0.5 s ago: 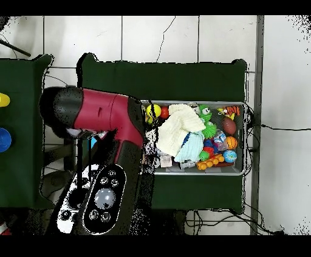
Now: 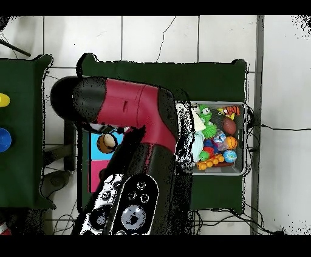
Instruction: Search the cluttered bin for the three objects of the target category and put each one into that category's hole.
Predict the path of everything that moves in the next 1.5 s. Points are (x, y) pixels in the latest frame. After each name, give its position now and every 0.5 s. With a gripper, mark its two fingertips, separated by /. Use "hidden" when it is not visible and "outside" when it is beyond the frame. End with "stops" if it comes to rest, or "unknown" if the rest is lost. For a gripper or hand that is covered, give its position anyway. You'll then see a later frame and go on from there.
gripper: (129, 120)/(129, 120) (142, 115)/(142, 115) (143, 113)/(143, 113) (149, 112)/(149, 112)

